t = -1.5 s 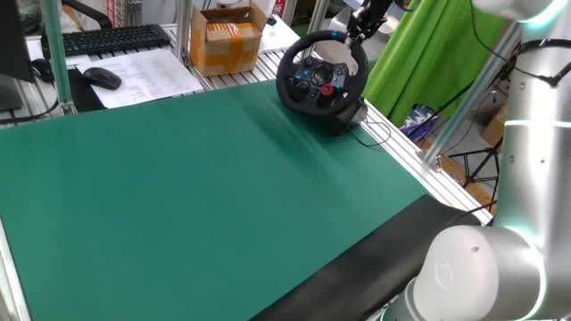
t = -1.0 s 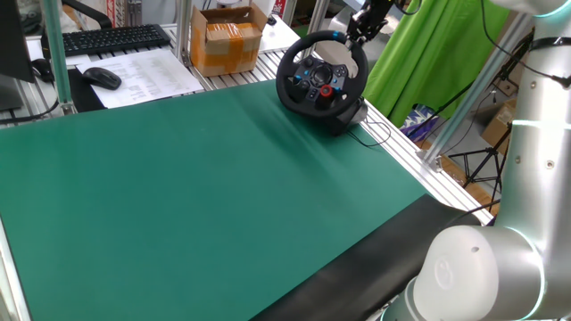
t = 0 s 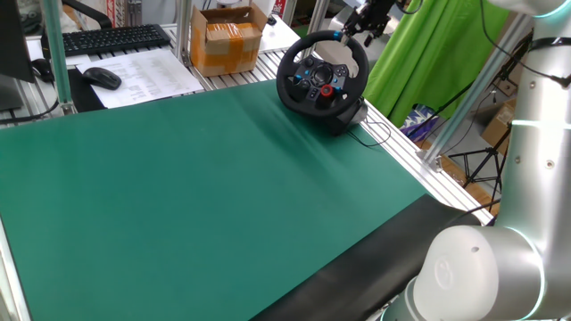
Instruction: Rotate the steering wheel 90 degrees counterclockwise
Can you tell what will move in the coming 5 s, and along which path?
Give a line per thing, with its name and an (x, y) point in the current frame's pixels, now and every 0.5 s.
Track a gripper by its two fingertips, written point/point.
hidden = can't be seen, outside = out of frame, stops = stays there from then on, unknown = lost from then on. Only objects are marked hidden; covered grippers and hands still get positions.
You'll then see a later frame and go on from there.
gripper: (344, 46)/(364, 48) (347, 55)/(369, 57) (352, 65)/(368, 66) (356, 66)/(366, 67) (357, 66)/(365, 66) (359, 62)/(366, 63) (357, 53)/(364, 53) (355, 49)/(362, 49) (354, 42)/(358, 42) (357, 44)/(359, 44) (354, 44)/(367, 46)

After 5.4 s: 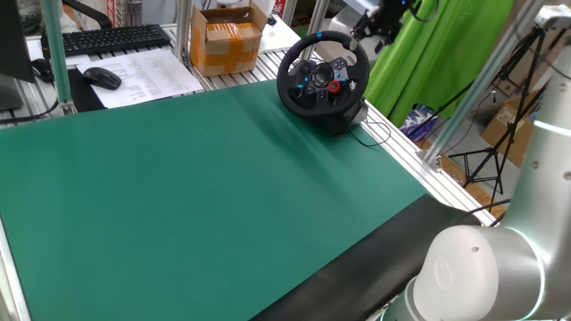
gripper: (353, 52)/(374, 55) (356, 59)/(372, 61) (355, 64)/(370, 66) (356, 66)/(366, 67) (357, 64)/(365, 65) (356, 61)/(364, 61) (354, 55)/(361, 55) (349, 51)/(357, 51) (346, 47)/(353, 47) stops

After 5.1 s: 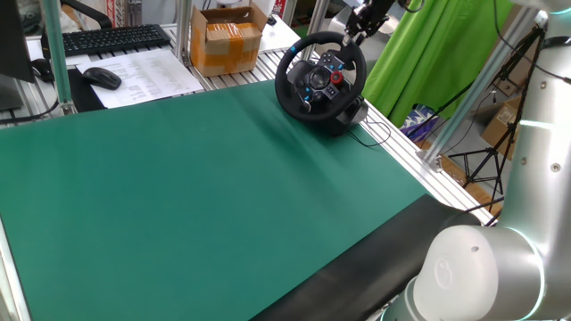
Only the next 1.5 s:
gripper: (346, 45)/(355, 45) (348, 32)/(370, 32) (347, 32)/(371, 36) (348, 46)/(368, 50)

